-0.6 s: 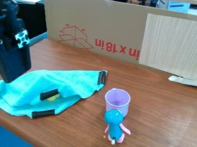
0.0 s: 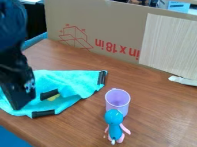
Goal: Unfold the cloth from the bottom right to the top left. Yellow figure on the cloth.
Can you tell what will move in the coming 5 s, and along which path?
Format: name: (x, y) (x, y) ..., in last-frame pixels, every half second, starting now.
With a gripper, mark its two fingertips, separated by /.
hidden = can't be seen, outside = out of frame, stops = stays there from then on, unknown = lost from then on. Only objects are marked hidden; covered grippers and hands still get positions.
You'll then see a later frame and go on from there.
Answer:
black robot gripper: outside outside (16, 101)/(35, 117) (22, 102)/(47, 114) (30, 104)/(57, 115) (39, 99)/(64, 108) (42, 99)/(66, 107) (44, 101)/(58, 105) (46, 102)/(49, 101) (43, 97)/(47, 96) (34, 72)/(38, 72)

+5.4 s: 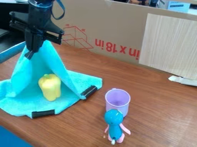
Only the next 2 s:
turquoise cloth with black tabs: (43, 85) (43, 85) (43, 84) (43, 82) (42, 79)
yellow toy bell pepper: (50, 87) (50, 87) (50, 87) (50, 86) (51, 83)
black robot gripper: (30, 51)/(34, 52) (34, 48)/(38, 49) (37, 45)/(40, 46) (38, 42)/(42, 43) (37, 39)/(41, 40)

